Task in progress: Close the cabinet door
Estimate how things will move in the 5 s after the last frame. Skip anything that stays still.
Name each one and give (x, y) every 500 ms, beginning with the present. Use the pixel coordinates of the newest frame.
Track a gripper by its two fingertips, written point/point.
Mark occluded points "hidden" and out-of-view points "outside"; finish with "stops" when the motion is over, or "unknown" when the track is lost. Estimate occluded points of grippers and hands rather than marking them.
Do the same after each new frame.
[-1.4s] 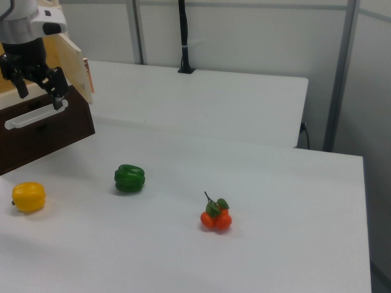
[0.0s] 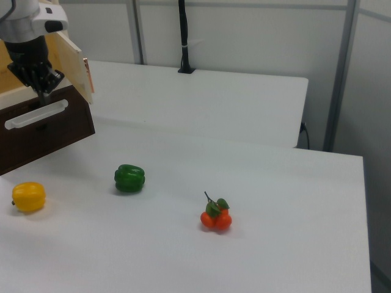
cream cabinet door: (75, 66) (75, 66) (75, 66) (71, 66) (66, 67) (56, 68) (41, 68) (33, 65) (27, 63) stops
gripper: (47, 103)/(46, 103) (79, 78)/(79, 78) (115, 65)/(115, 65) (114, 71)/(113, 71) (99, 75)/(99, 75) (77, 81)/(77, 81) (52, 82)/(52, 82) (26, 80)/(25, 80) (5, 81)/(5, 81) outside outside

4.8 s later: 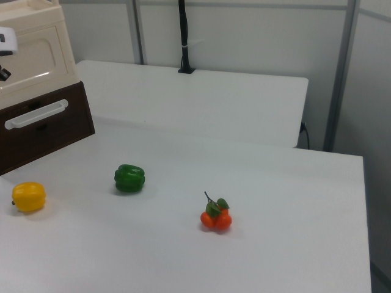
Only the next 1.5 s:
gripper: outside (5, 95)/outside (16, 111)/outside (24, 114)/outside

